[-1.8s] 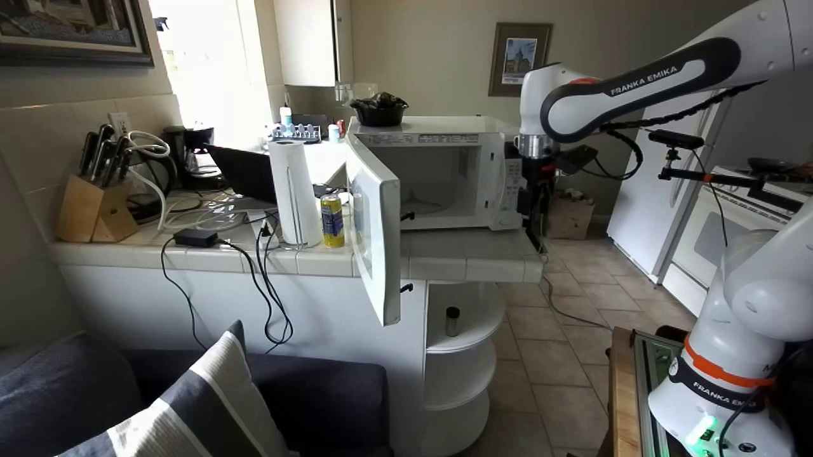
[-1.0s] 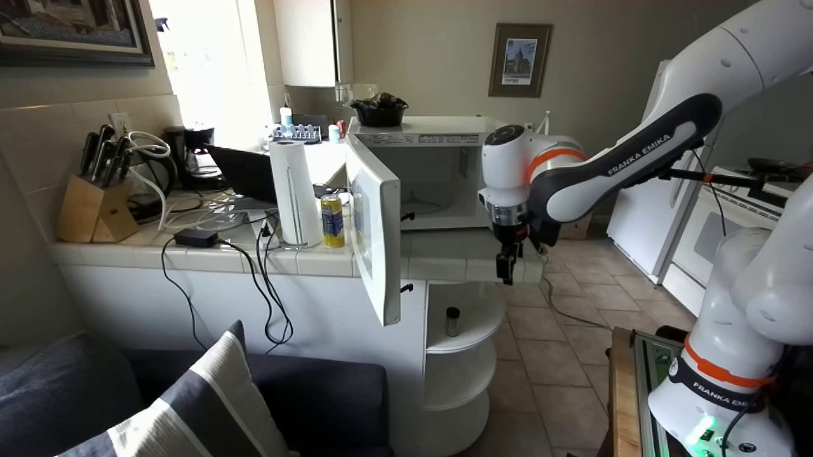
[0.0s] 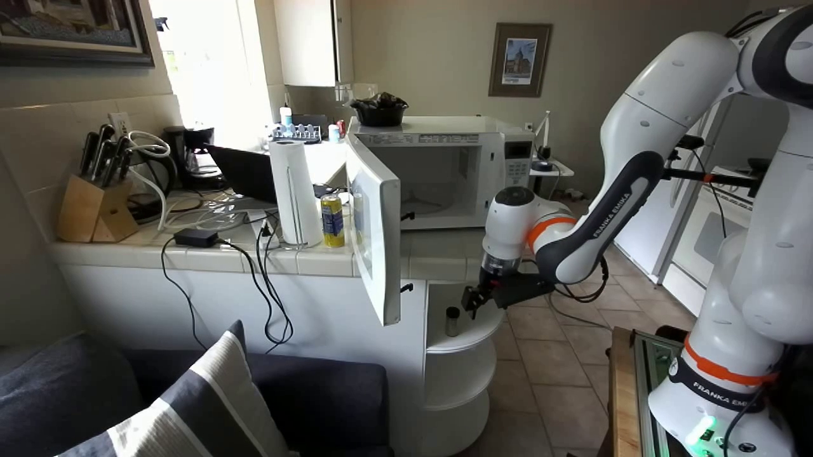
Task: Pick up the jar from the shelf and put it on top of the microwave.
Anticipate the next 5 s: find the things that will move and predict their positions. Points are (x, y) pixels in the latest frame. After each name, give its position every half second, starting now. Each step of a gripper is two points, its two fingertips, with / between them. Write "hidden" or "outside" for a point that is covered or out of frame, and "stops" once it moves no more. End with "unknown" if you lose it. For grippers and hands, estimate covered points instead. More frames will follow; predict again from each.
gripper: (501, 307)/(472, 317) (509, 299)/(478, 307) (508, 299)/(477, 306) (496, 305)/(465, 311) (480, 317)/(449, 317) (475, 332)/(446, 332) (469, 331)/(441, 332) (469, 324)/(442, 325) (466, 316)/(439, 319) (464, 314)/(442, 316) (457, 320)/(444, 322)

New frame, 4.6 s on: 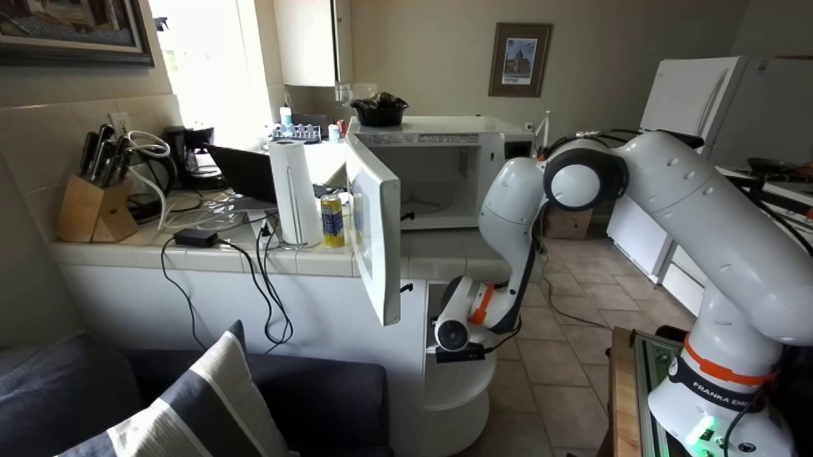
small glass jar with dark lid: hidden hidden hidden (490, 341) (502, 303) (505, 247) (513, 213) (516, 199) (518, 184) (528, 128) (517, 98)
gripper: (462, 315)/(444, 317) (457, 323)/(443, 326) (470, 347)/(455, 352) (493, 333)/(477, 338) (505, 293)/(488, 296) (508, 235)/(491, 238) (521, 193)/(504, 198) (521, 194)/(504, 199) (523, 178)/(505, 184) (532, 119)/(515, 125) (524, 87)/(508, 91)

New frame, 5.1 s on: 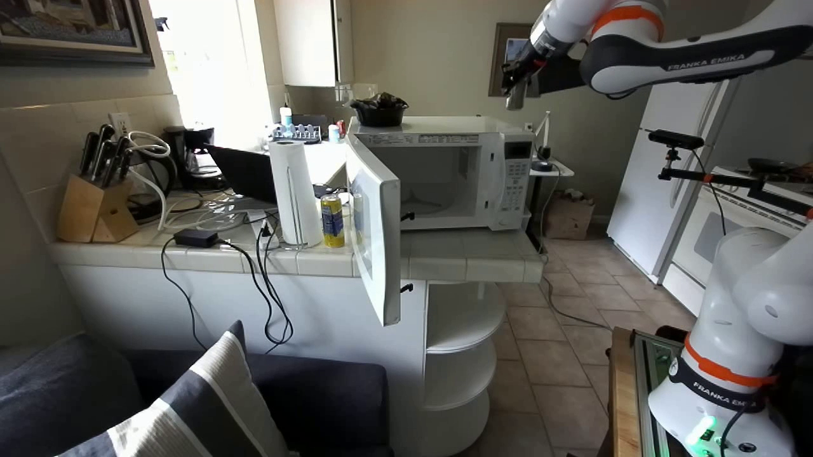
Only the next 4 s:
small glass jar with dark lid: (516, 94) (509, 95) (502, 96) (495, 97) (483, 102) (472, 107) (464, 110) stops
gripper: (520, 87)/(504, 90) (505, 96)/(490, 98) (504, 96)/(489, 98) (499, 94)/(485, 95) (484, 96)/(470, 97) (475, 104)/(461, 106) (470, 108)/(455, 109) (486, 103)/(459, 110) (500, 95)/(473, 104)

